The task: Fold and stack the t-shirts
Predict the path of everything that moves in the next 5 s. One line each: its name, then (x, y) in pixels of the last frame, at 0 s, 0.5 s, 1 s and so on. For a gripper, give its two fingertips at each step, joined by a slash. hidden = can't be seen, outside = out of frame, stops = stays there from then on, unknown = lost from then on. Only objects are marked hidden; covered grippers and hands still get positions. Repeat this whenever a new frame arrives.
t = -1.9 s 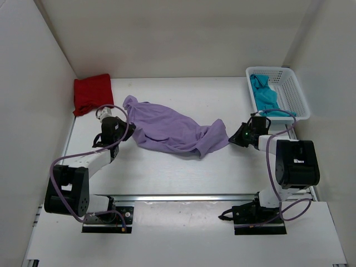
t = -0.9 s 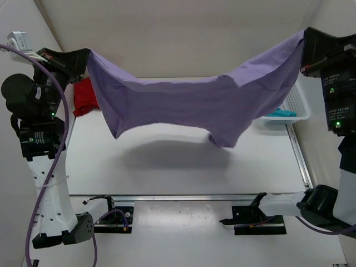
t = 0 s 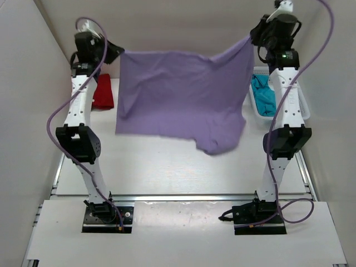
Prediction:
purple t-shirt: (185, 95) (183, 108) (182, 122) (182, 128) (181, 131) (181, 123) (181, 117) stops
robot's left gripper: (121, 48)/(121, 48) (99, 48)/(99, 48) (117, 137)/(117, 137) (117, 148)/(117, 148) (116, 144)/(116, 144) (114, 130)/(114, 130) (116, 126)/(116, 126) (115, 126)/(118, 122) (112, 137)/(115, 133) (117, 145)/(119, 140) (118, 140)/(118, 140)
robot's right gripper: (252, 29)/(252, 29) (269, 20)/(269, 20) (239, 144)/(239, 144) (224, 168)/(224, 168) (239, 152)/(239, 152) (237, 127)/(237, 127) (238, 109)/(238, 109) (235, 104)/(235, 104) (233, 117)/(233, 117) (231, 148)/(236, 150) (239, 146)/(240, 148)

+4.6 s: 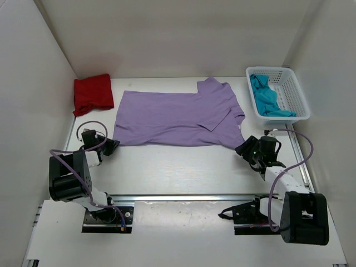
purple t-shirt: (181, 116) (181, 116) (181, 121) (181, 134) (181, 135) (181, 135) (181, 135) (181, 135) (181, 135) (181, 137) (179, 144)
robot's left gripper: (118, 144)/(118, 142) (117, 138)/(117, 138) (113, 142)/(113, 141) (107, 168)/(115, 156) (142, 145)/(145, 143) (132, 154)/(136, 151) (132, 153)/(135, 149) (143, 153)/(146, 150) (154, 151)/(158, 149) (161, 156)/(165, 156) (151, 157)/(156, 155)
robot's right gripper: (236, 149)/(241, 153) (240, 146)/(240, 146) (244, 151)/(244, 151) (245, 156)/(251, 161) (225, 150)/(225, 150) (212, 147)/(215, 148) (212, 145)/(215, 146) (209, 136)/(209, 136) (206, 127)/(207, 127) (197, 157)/(197, 157) (205, 147)/(205, 147)

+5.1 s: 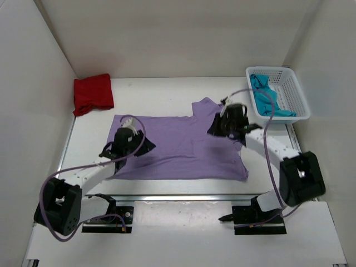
robot's left gripper: (150, 147)/(155, 145) (150, 135)/(154, 132) (150, 137)/(154, 134) (150, 136)/(154, 134) (147, 135)/(150, 132) (147, 135)/(150, 132) (146, 135)/(150, 132) (146, 135)/(149, 132) (146, 135)/(149, 132) (140, 137)/(143, 134) (145, 132)/(149, 129)
robot's right gripper: (208, 132)/(208, 132) (220, 102)/(224, 103) (215, 102)/(220, 103) (219, 105)/(219, 105) (221, 98)/(224, 98) (222, 100)/(225, 100) (222, 104)/(225, 104) (220, 106)/(223, 105) (223, 103)/(223, 103) (228, 99)/(228, 99) (227, 98)/(229, 98)

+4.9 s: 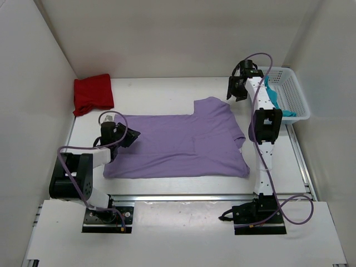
purple t-shirt: (180, 144) (180, 144) (180, 144) (178, 147) (176, 151) stops
robot's left gripper: (137, 136)/(140, 132) (155, 146)/(159, 144) (168, 160)/(173, 159) (163, 172)/(168, 171) (159, 164)/(164, 163) (157, 161)/(162, 160) (157, 159)/(162, 158) (149, 151)/(154, 149) (150, 149)/(155, 147) (150, 148)/(155, 146) (149, 145)/(153, 143)
robot's right gripper: (227, 98)/(234, 99) (212, 103)/(212, 103) (207, 141)/(207, 141) (205, 168)/(205, 168) (213, 107)/(213, 107) (215, 105)/(220, 106) (216, 108)/(216, 108) (211, 113)/(216, 113) (214, 102)/(220, 103) (212, 113)/(213, 113) (220, 118)/(222, 118)

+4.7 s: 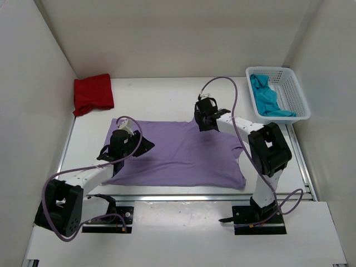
robot's left gripper: (149, 146)/(154, 144) (149, 145)/(153, 142) (150, 144)/(154, 141) (150, 143)/(154, 141) (143, 138)/(147, 135) (127, 128)/(130, 123) (115, 122)/(121, 117) (110, 122)/(117, 116) (110, 119)/(116, 116) (113, 119)/(113, 119) (114, 117)/(114, 117)
robot's right gripper: (204, 127)/(209, 125) (224, 98)/(230, 99) (218, 110)/(223, 112) (217, 113)/(217, 113) (227, 106)/(227, 107) (226, 98)/(232, 100) (222, 105)/(227, 106) (222, 105)/(224, 106) (221, 105)/(222, 105) (222, 106)/(222, 106) (222, 101)/(222, 101)

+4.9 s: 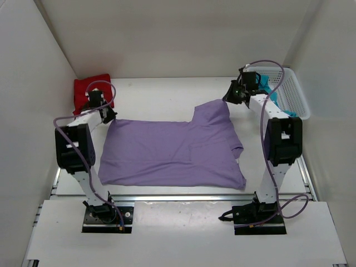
purple t-shirt: (176, 150) (174, 155) (173, 160) (172, 161) (172, 162) (172, 162) (172, 162) (172, 162) (172, 162) (172, 162) (165, 152)
robot's left gripper: (114, 117)/(114, 117) (107, 126)/(107, 126) (105, 128)/(105, 128) (104, 138)/(104, 138) (102, 150)/(105, 145) (121, 140)/(123, 137) (122, 154)/(123, 152) (124, 152)/(126, 150) (131, 151)/(133, 149) (136, 143)/(138, 141) (158, 151)/(163, 149)
robot's right gripper: (223, 98)/(223, 98) (226, 132)/(226, 132) (236, 143)/(236, 143) (231, 159)/(231, 159) (231, 166)/(233, 167) (218, 168)/(218, 168) (202, 150)/(208, 150) (205, 155)/(205, 155) (199, 171)/(200, 171) (210, 157)/(210, 157) (204, 135)/(204, 135)

